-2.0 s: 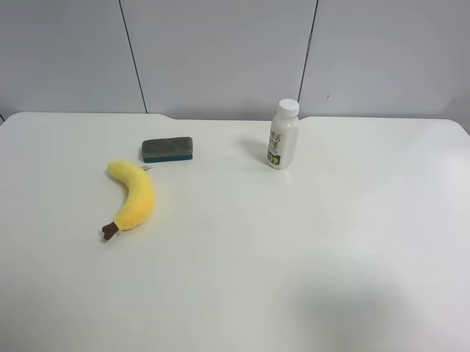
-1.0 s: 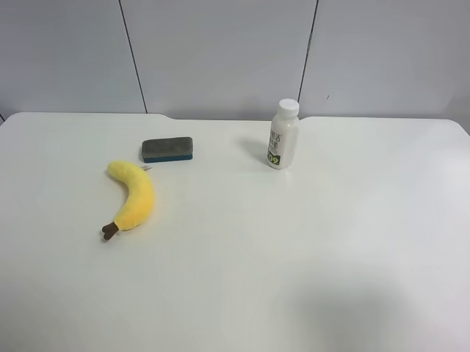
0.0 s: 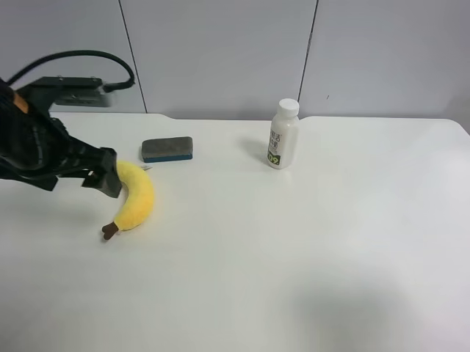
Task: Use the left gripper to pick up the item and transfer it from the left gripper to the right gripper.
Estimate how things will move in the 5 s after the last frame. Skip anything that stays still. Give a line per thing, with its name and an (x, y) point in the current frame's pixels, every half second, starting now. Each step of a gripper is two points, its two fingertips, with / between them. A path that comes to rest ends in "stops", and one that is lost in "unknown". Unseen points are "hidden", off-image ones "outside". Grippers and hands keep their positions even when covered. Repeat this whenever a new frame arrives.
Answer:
yellow plush banana: (136, 197) (136, 197) (136, 197) (131, 195) (109, 149) (118, 157) (171, 194) (192, 190) (213, 185) (218, 183) (219, 182)
left gripper: (116, 197)/(51, 190) (135, 211)/(77, 205) (153, 226)/(102, 219) (135, 224)/(116, 219) (104, 183)/(88, 176) (100, 194)/(80, 183) (141, 230)/(125, 215) (159, 231)/(142, 214) (176, 231)/(160, 213) (182, 229)/(166, 210) (184, 228)/(167, 210)
right gripper: outside outside outside outside outside outside outside outside (316, 143)/(347, 169) (257, 127)/(286, 165) (233, 112)/(256, 142)

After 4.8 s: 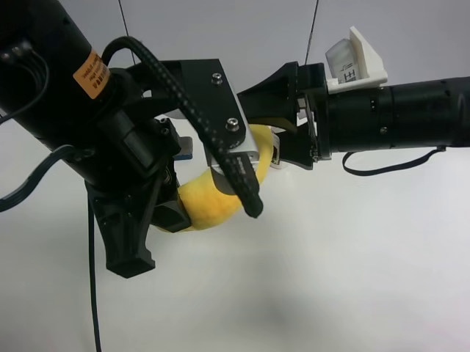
yellow plush banana: (219, 183) (219, 181) (221, 181) (221, 182) (222, 185) (224, 188) (229, 186) (230, 187) (251, 193) (342, 209) (365, 220)
left gripper: (184, 228)/(167, 210) (184, 228)/(167, 210) (196, 237)/(174, 166) (116, 158)/(77, 70) outside outside outside outside outside outside outside
right gripper: (231, 107)/(260, 147) (236, 119)/(251, 135) (237, 121)/(249, 132) (234, 126)/(247, 135) (234, 130)/(247, 139) (235, 133)/(248, 142) (238, 133)/(250, 142) (239, 134)/(251, 143) (250, 144)/(261, 149) (324, 171)/(336, 168) (343, 189)/(356, 183)

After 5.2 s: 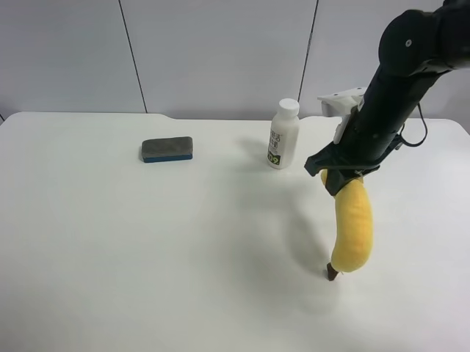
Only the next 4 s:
yellow plush banana: (351, 223) (324, 217) (322, 242) (322, 246) stops
right gripper: (331, 194)/(344, 188) (310, 187)/(324, 181) (292, 195)/(337, 184) (330, 181)/(380, 165) (410, 201)/(441, 196) (463, 242)/(469, 257) outside outside outside

